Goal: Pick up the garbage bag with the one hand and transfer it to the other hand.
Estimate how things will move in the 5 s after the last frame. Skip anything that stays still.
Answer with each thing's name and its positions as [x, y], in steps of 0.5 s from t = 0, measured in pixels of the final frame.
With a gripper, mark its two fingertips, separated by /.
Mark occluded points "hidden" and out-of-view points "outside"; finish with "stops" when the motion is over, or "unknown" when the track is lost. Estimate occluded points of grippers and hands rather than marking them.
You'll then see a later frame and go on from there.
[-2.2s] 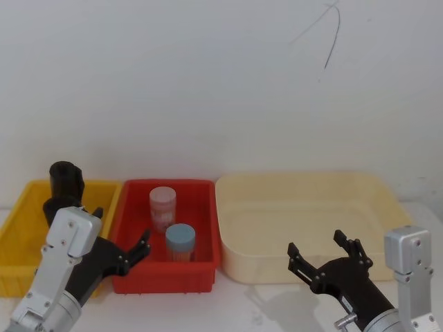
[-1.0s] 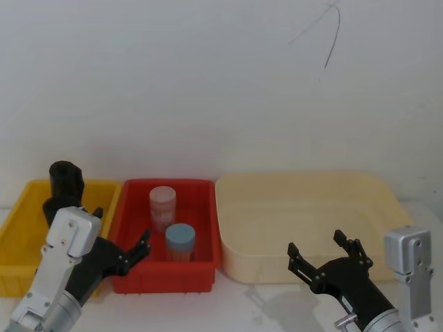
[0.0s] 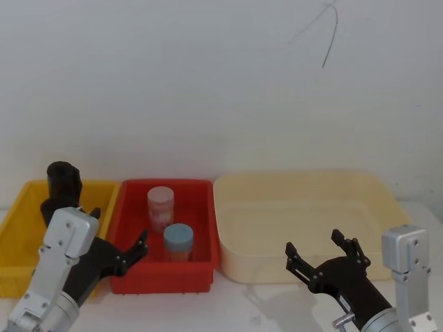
black garbage bag roll: [68, 236] [68, 236] [68, 236] [68, 236] [68, 236] [68, 236] [69, 235] [70, 235] [74, 233] [69, 219] [70, 182]
robot's left gripper: [106, 209]/[150, 231] [106, 209]/[150, 231] [95, 217]/[140, 240] [69, 226]/[117, 245] [37, 228]/[85, 240] [40, 224]/[87, 235] [54, 214]/[98, 227] [64, 210]/[98, 221] [72, 211]/[93, 218] [67, 201]/[85, 207] [58, 150]/[78, 157]

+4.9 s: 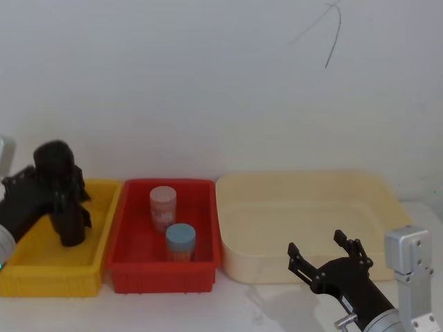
black garbage bag roll: [63, 185] [96, 169] [129, 152] [158, 157] [188, 163] [214, 168] [223, 175] [224, 179] [228, 180] [230, 181] [227, 188]
robot's left gripper: [58, 162]/[77, 168] [82, 130]/[100, 136] [122, 125]/[138, 129] [159, 123]/[174, 126] [195, 131]/[209, 135] [216, 139]/[228, 144] [230, 146]/[242, 153] [242, 150]/[253, 157] [246, 152]/[257, 160] [247, 152]/[258, 160] [247, 151]/[260, 162]
robot's right gripper: [291, 244]/[335, 231] [290, 244]/[334, 230] [271, 239]/[312, 220] [241, 228]/[280, 204] [223, 221]/[261, 196] [213, 215]/[251, 189] [203, 217]/[239, 187] [192, 222]/[226, 191] [188, 219]/[223, 192] [194, 211]/[216, 195] [194, 211]/[216, 195]

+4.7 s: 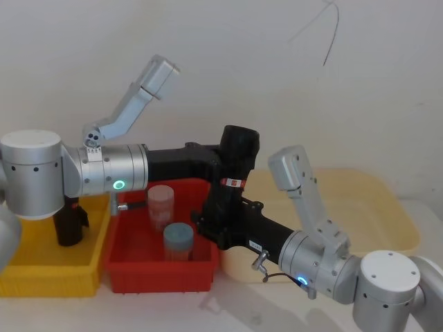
black garbage bag roll: [230, 181] [226, 193] [234, 199] [253, 219] [256, 225] stops
robot's left gripper: [247, 152]/[258, 160] [245, 149]/[263, 163] [230, 143]/[257, 161] [213, 120]/[242, 136] [198, 96]/[229, 108] [167, 111]/[201, 118] [130, 153]/[168, 157] [108, 180]/[148, 182] [102, 187]/[142, 189] [100, 190]/[140, 191] [100, 191]/[140, 192]
robot's right gripper: [194, 211]/[216, 195] [196, 209]/[218, 194] [212, 197]/[235, 186] [238, 177]/[263, 169] [260, 149]/[285, 146] [275, 141]/[301, 136] [265, 164]/[296, 150] [254, 183]/[294, 159] [252, 188]/[292, 162] [234, 203]/[271, 172] [211, 215]/[246, 182]

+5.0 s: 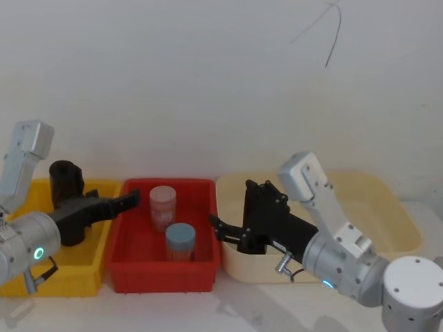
toothpick jar with blue lid: [180, 243] [180, 243] [180, 243] [180, 243] [180, 243] [180, 243] [180, 243] [180, 243] [180, 243] [183, 235] [188, 218]
robot's right gripper: [211, 215]/[246, 182] [199, 210]/[235, 183] [185, 221]/[221, 194] [176, 229]/[211, 201] [167, 237]/[202, 209] [161, 242]/[196, 214] [158, 246]/[192, 218] [160, 242]/[193, 215] [162, 240]/[194, 214] [166, 238]/[188, 219] [166, 231]/[189, 213]

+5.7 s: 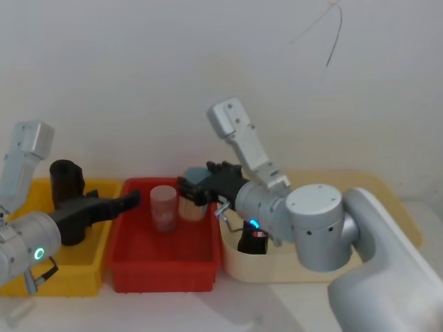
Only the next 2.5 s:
toothpick jar with blue lid: [195, 194] [223, 173] [236, 189] [239, 207] [239, 210] [239, 211]
robot's right gripper: [180, 179]/[205, 164] [209, 156]/[235, 144] [232, 141]/[266, 127] [239, 143]/[279, 126] [230, 164]/[272, 144] [218, 172]/[261, 149]

